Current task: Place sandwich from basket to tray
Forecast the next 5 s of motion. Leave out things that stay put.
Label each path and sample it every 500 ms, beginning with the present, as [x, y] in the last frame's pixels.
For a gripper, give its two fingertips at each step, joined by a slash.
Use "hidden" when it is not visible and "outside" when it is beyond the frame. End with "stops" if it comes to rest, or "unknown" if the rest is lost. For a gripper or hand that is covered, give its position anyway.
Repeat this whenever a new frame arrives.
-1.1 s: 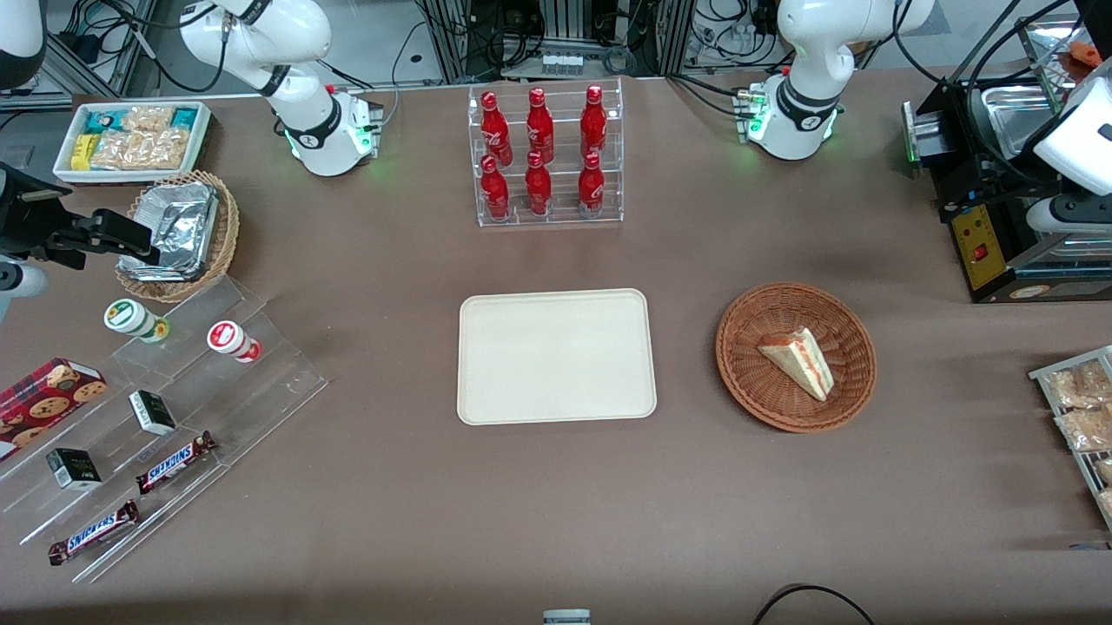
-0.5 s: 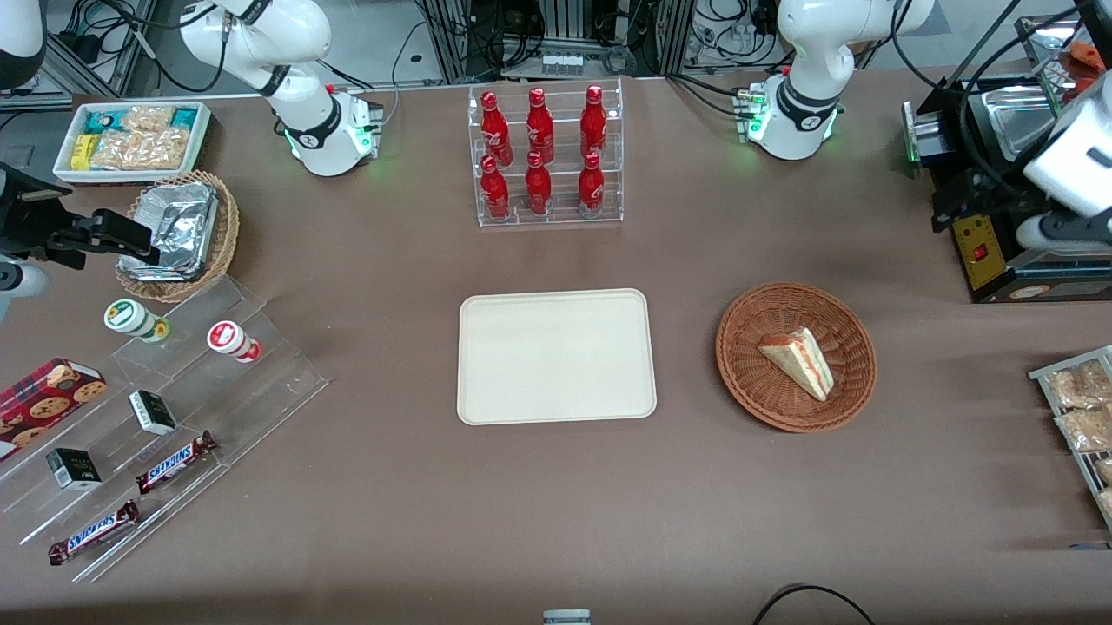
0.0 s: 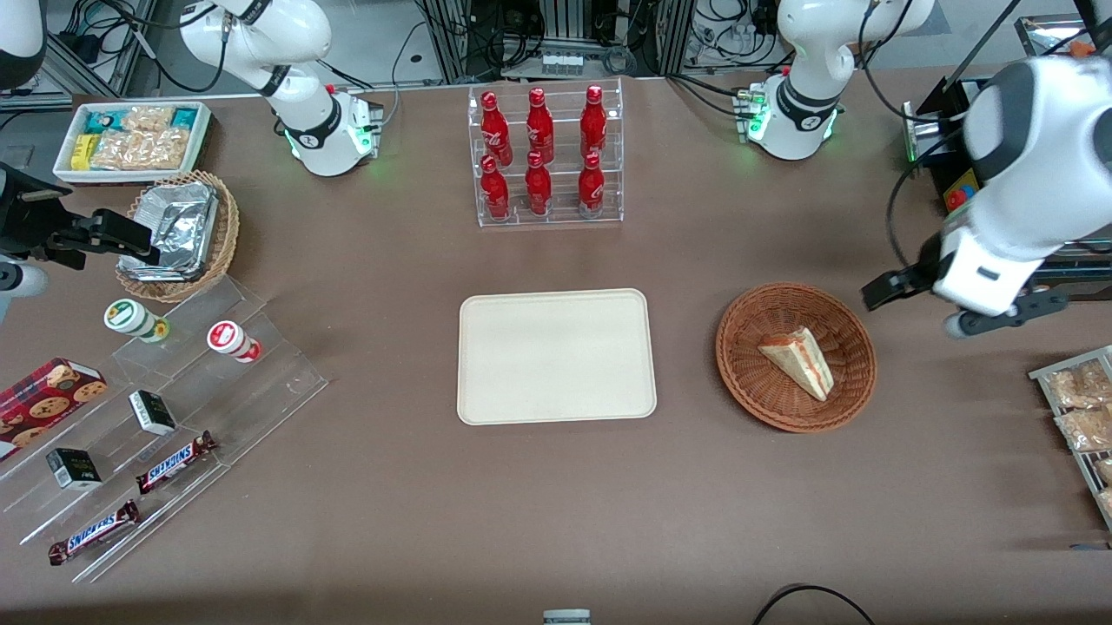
triangular sandwich: [799, 361] [799, 361] [800, 362] [800, 362] [801, 363] [785, 358] [673, 353] [587, 349] [567, 350] [551, 351] [551, 351]
gripper: [870, 304]/[926, 287] [810, 340]/[849, 310] [793, 353]/[829, 325] [784, 356]/[818, 329] [790, 351]/[807, 339] [810, 341]/[818, 336] [651, 316]/[661, 313] [559, 317]/[568, 317] [550, 322]/[559, 322] [549, 330]/[557, 330] [528, 333]/[568, 334]

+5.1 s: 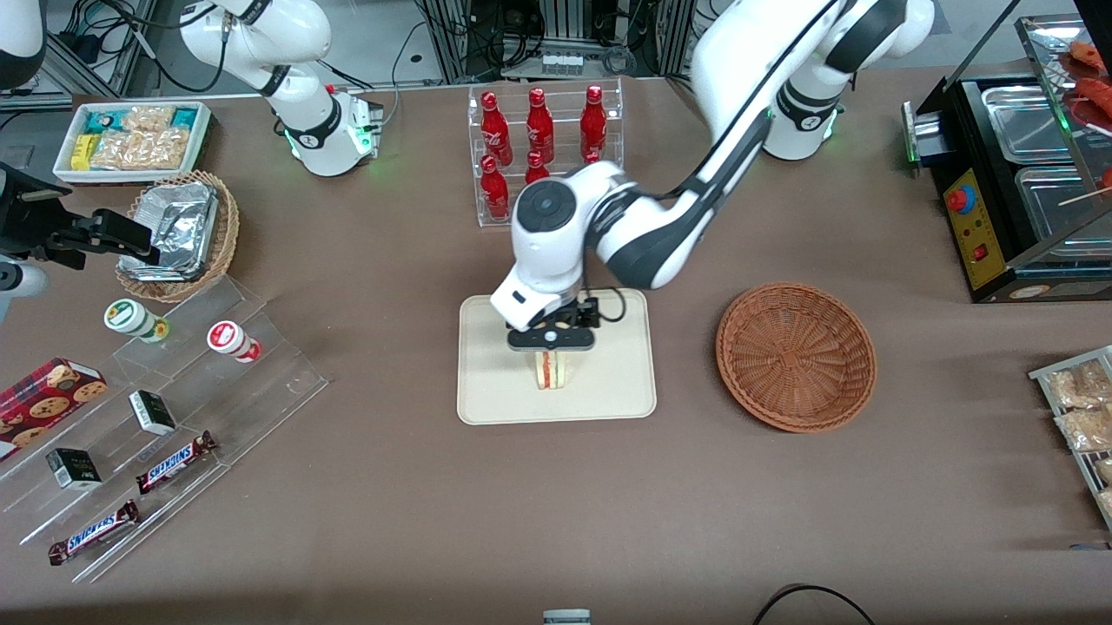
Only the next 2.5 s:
gripper: [531, 334]/[579, 333] [611, 340]/[667, 319] [754, 317]/[814, 287] [854, 266]/[924, 250] [898, 235]/[970, 229] [909, 244]/[982, 238]

